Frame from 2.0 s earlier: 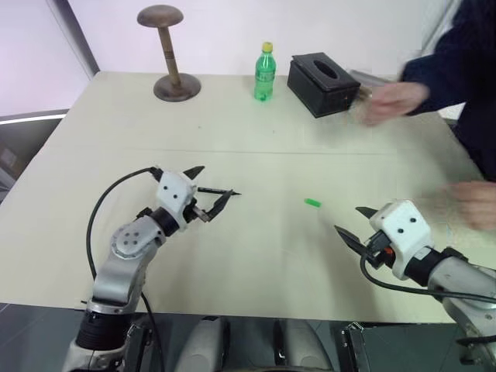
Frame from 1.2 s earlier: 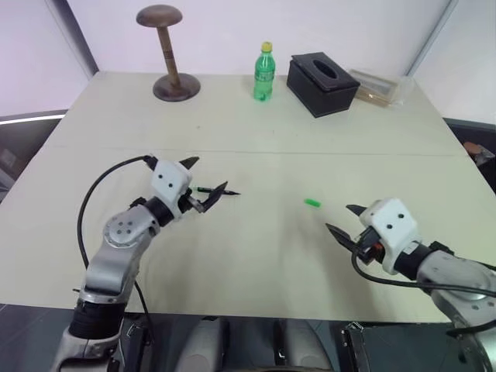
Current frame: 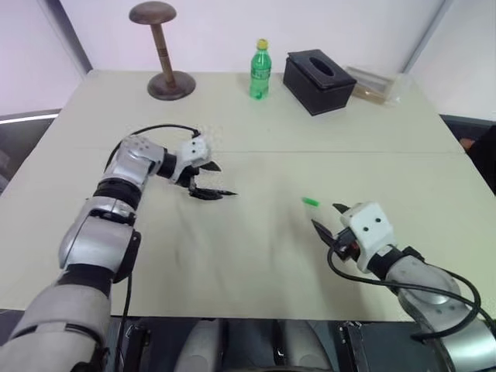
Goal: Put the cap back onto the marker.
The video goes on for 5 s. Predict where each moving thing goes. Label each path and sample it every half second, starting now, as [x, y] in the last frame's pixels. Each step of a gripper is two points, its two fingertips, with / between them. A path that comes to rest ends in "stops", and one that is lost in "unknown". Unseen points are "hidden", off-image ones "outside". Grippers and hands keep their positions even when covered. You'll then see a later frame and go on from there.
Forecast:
black marker: [213, 191] [209, 192] [208, 194] [233, 174] [235, 175] [230, 177] [226, 179] [241, 179] [252, 178] [257, 180] [260, 178]
green marker cap: [310, 202] [306, 201] [306, 201] [306, 201] [306, 201] [306, 201] [306, 202] [310, 193] [306, 192] [297, 187] [291, 186]
left gripper: [222, 170]/[223, 197] [216, 178]/[216, 205] [211, 191]/[212, 196] [236, 172]/[236, 177] [238, 173]/[238, 178] [232, 174]/[232, 180] [228, 176]/[228, 181] [243, 176]/[242, 181] [254, 177]/[253, 182] [260, 177]/[259, 183] [263, 176]/[262, 181]
right gripper: [332, 204]/[311, 219] [338, 205]/[315, 219] [336, 202]/[314, 216] [340, 198]/[319, 213] [328, 195]/[312, 211] [315, 194]/[303, 209] [304, 197]/[297, 205] [307, 189]/[303, 196] [302, 188]/[298, 194] [293, 183]/[290, 190] [288, 181]/[284, 188]

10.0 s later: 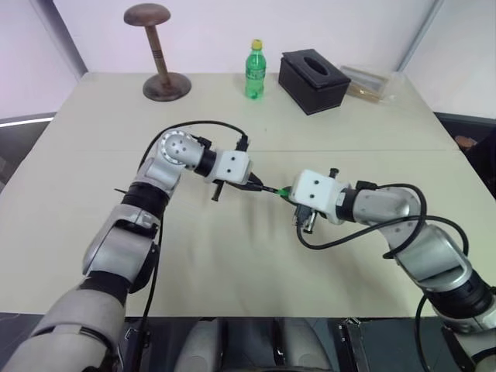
black marker: [261, 187] [263, 182] [264, 183] [264, 183] [264, 183] [265, 182] [265, 181] [262, 183] [255, 188] [238, 193] [220, 199]
green marker cap: [285, 194] [288, 188] [288, 189] [288, 189] [288, 189] [288, 188] [288, 186] [285, 187] [277, 192] [260, 192] [242, 194]
left gripper: [263, 185]/[262, 191] [265, 180]/[263, 185] [266, 180]/[264, 186] [267, 181]/[265, 187] [267, 180]/[266, 186] [268, 180]/[266, 185] [268, 179]/[266, 185] [265, 181]/[263, 186] [257, 187]/[256, 191] [238, 187]/[241, 197] [216, 189]/[225, 206]
right gripper: [283, 188]/[280, 195] [284, 183]/[282, 191] [285, 184]/[282, 191] [285, 185]/[282, 192] [285, 185]/[282, 192] [285, 183]/[282, 190] [285, 182]/[282, 189] [295, 181]/[288, 195] [320, 181]/[304, 210] [319, 184]/[301, 212] [315, 189]/[296, 216]

